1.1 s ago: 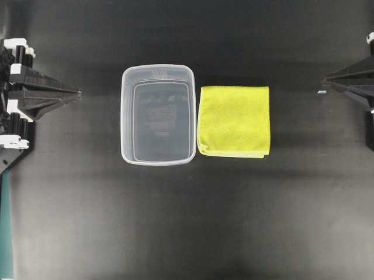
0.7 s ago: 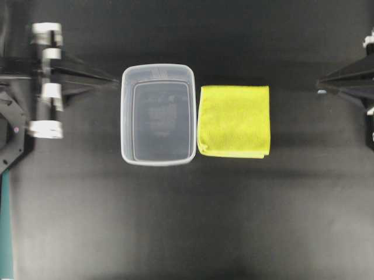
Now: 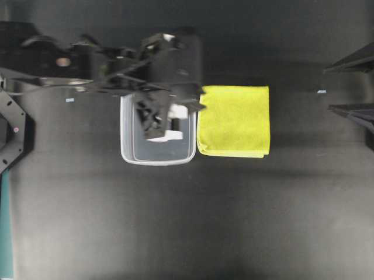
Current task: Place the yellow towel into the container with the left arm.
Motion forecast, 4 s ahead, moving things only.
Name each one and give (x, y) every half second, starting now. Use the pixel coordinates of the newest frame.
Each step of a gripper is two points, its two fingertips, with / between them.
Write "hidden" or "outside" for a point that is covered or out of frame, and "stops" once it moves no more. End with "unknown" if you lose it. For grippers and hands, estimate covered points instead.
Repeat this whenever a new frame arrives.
yellow towel: (234, 121) (234, 121) (234, 121) (218, 117) (201, 112) (182, 110) (161, 110) (160, 121) (160, 124)
robot's left gripper: (208, 86)/(209, 107) (238, 81)/(238, 121) (239, 100)/(237, 136) (241, 126)/(240, 133) (239, 108)/(239, 114) (172, 97)/(172, 104) (160, 102)/(160, 109) (159, 100)/(158, 124) (157, 75)/(156, 118)
robot's right gripper: (335, 109)/(331, 62) (350, 105)/(345, 58) (350, 104)/(346, 57) (352, 103)/(348, 57) (368, 99)/(362, 52) (371, 98)/(365, 50) outside/(368, 48) outside/(371, 46) outside

